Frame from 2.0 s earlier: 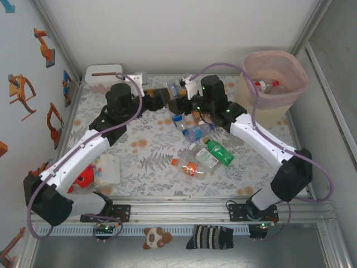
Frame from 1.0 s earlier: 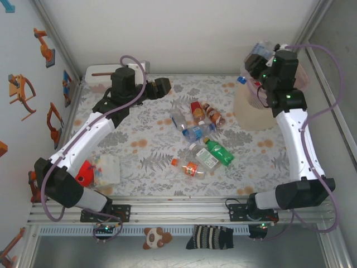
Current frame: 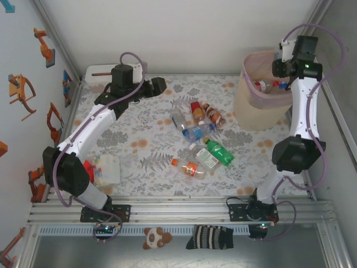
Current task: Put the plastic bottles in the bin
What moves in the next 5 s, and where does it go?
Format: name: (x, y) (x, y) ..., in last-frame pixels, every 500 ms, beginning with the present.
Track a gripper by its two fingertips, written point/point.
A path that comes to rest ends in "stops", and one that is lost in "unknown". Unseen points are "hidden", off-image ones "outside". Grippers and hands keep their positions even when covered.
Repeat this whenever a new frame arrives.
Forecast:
clear bottle with blue cap and pale blue label: (281, 68) (280, 74) (280, 79) (279, 83) (278, 84) (278, 84) hidden hidden hidden hidden hidden
clear bottle with orange cap and label: (189, 168) (189, 168) (189, 168) (189, 168) (189, 168) (189, 168) (189, 168) (189, 168) (190, 167) (191, 167) (187, 156)
robot's left gripper: (153, 85)/(165, 84) (154, 88)/(166, 86) (155, 89)/(166, 86) (153, 88)/(165, 86) (153, 98)/(164, 95) (156, 138)/(165, 131) (162, 160)/(170, 149) (170, 165)/(175, 155) (175, 162)/(178, 155) (176, 163)/(179, 157) (172, 157)/(174, 153)
robot's right gripper: (277, 67)/(287, 66) (272, 85)/(280, 84) (269, 86)/(283, 84) (274, 77)/(290, 76) (271, 72)/(287, 72) (263, 72)/(279, 72) (261, 75)/(276, 76) (261, 73)/(276, 73) stops

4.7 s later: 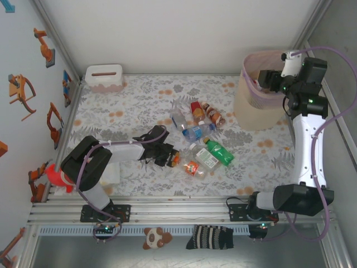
clear bottle with orange cap and label: (191, 167) (184, 149) (178, 131) (175, 119) (179, 117) (180, 117) (186, 106) (231, 68) (263, 61) (268, 78) (269, 83)
robot's left gripper: (176, 162)/(178, 157) (169, 142)/(172, 138) (162, 115)/(166, 114) (170, 96)/(172, 99) (172, 97)/(173, 101) (172, 97)/(173, 101) (154, 84)/(164, 95) (153, 87)/(164, 95) (155, 88)/(166, 96) (157, 90)/(167, 97) (159, 90)/(169, 97)
robot's right gripper: (261, 73)/(276, 72) (252, 73)/(266, 72) (214, 84)/(224, 79) (186, 107)/(190, 95) (180, 124)/(179, 112) (180, 123)/(180, 114) (185, 112)/(187, 104) (231, 66)/(237, 64) (265, 59)/(273, 59) (266, 80)/(274, 81) (260, 93)/(267, 94)

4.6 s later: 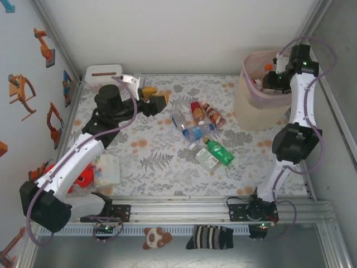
blue-capped bottle with red and blue label: (178, 120) (178, 120) (178, 120) (178, 120) (178, 120) (178, 120) (178, 120) (178, 120) (178, 121) (169, 118) (160, 112)
robot's left gripper: (157, 90)/(168, 97) (159, 91)/(169, 97) (160, 91)/(170, 97) (160, 93)/(170, 98) (158, 97)/(168, 100) (155, 108)/(165, 104) (162, 114)/(175, 107) (169, 116)/(183, 110) (171, 120)/(182, 115) (161, 122)/(170, 119) (154, 103)/(162, 101)
robot's right gripper: (265, 85)/(272, 85) (260, 93)/(268, 94) (258, 92)/(272, 93) (263, 78)/(278, 78) (232, 75)/(243, 74) (209, 92)/(218, 91) (208, 94)/(216, 93) (208, 89)/(217, 88) (208, 89)/(217, 88) (208, 88)/(216, 88) (198, 89)/(206, 89)

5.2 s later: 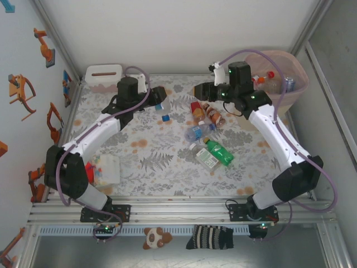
blue-capped bottle with red and blue label: (162, 104) (167, 92) (169, 89) (170, 90) (171, 89) (191, 77) (244, 56) (273, 60) (270, 66) (267, 71) (267, 71)
robot's left gripper: (159, 93)/(166, 92) (169, 77)/(172, 82) (171, 77)/(171, 85) (174, 80)/(173, 88) (173, 77)/(173, 89) (162, 74)/(166, 91) (160, 78)/(166, 94) stops
robot's right gripper: (193, 90)/(200, 89) (186, 91)/(191, 84) (175, 101)/(176, 88) (166, 104)/(167, 95) (166, 104)/(166, 96) (179, 90)/(183, 83) (238, 59)/(247, 61) (266, 59)/(269, 70) (267, 60)/(266, 71) (272, 57)/(270, 74) (280, 41)/(283, 58)

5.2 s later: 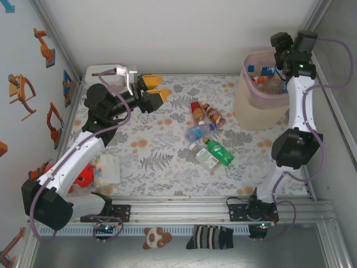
amber bottle with red label: (197, 112) (197, 112) (197, 112) (197, 112) (197, 112) (197, 112) (197, 112) (197, 112) (202, 99) (208, 83) (222, 69)
brown coffee bottle: (214, 115) (214, 115) (214, 115) (214, 115) (214, 115) (214, 115) (215, 116) (216, 117) (218, 115) (221, 114) (223, 112)
robot's left gripper: (162, 80)/(168, 93) (162, 79)/(168, 92) (163, 80)/(169, 92) (164, 84)/(171, 93) (162, 93)/(171, 97) (156, 97)/(167, 100) (153, 99)/(164, 102) (152, 101)/(163, 102) (150, 100)/(161, 101) (148, 101)/(159, 102) (148, 102)/(159, 102)
robot's right gripper: (274, 39)/(278, 54) (269, 50)/(272, 65) (272, 50)/(276, 66) (260, 49)/(270, 59) (218, 79)/(232, 81) (196, 104)/(208, 102) (191, 106)/(203, 104) (190, 110)/(201, 108) (191, 108)/(200, 107) (190, 85)/(201, 85) (215, 53)/(228, 54)

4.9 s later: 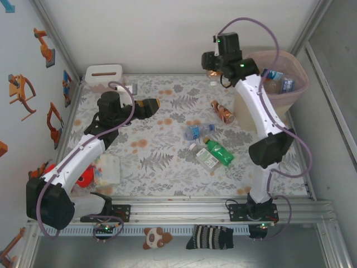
amber bottle with red label: (213, 70) (259, 66) (273, 82) (278, 87) (280, 90) (281, 91) (280, 92) stops
robot's left gripper: (148, 102)/(159, 102) (147, 101)/(158, 101) (146, 97)/(158, 97) (148, 98)/(158, 96) (145, 93)/(155, 91) (145, 93)/(155, 91) (144, 93)/(153, 91) (143, 92)/(153, 90) (142, 94)/(151, 91) (139, 95)/(148, 92) (140, 97)/(149, 94)
robot's right gripper: (206, 59)/(218, 60) (256, 48)/(270, 51) (270, 71)/(282, 76) (275, 80)/(290, 85) (280, 76)/(295, 81) (282, 81)/(287, 83) (281, 88)/(285, 89) (276, 78)/(281, 80) (230, 77)/(236, 77) (207, 97)/(213, 95) (209, 99)/(216, 95)

